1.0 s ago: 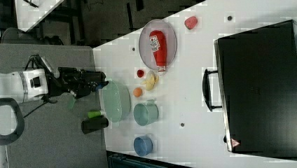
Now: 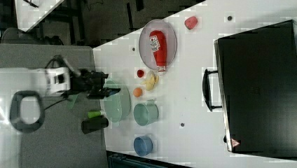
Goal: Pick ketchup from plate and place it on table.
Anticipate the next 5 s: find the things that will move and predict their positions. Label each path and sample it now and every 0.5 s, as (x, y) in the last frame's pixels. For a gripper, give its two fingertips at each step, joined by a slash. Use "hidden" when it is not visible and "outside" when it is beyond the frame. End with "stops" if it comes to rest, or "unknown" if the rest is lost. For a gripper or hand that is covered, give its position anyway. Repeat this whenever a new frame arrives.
red ketchup bottle: (159, 49) (159, 49) (159, 49) (159, 49) (158, 48) (153, 48) (137, 51) (121, 54) (134, 70) (156, 86) (182, 97)
black robot gripper: (120, 90)/(108, 76) (140, 80)/(130, 72) (159, 70)/(150, 67) (167, 58)/(156, 56) (168, 53)/(156, 53) (164, 52)/(152, 52) (148, 57)/(136, 56) (133, 62)/(119, 61) (143, 79)/(129, 75) (162, 97)/(148, 90) (182, 111)/(169, 100)

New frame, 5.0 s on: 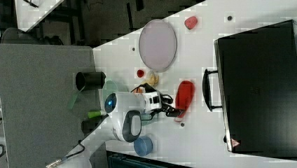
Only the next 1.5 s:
black robot gripper: (184, 112)/(171, 101) (171, 100)/(156, 90) (139, 94)/(124, 83) (110, 92)/(97, 80)

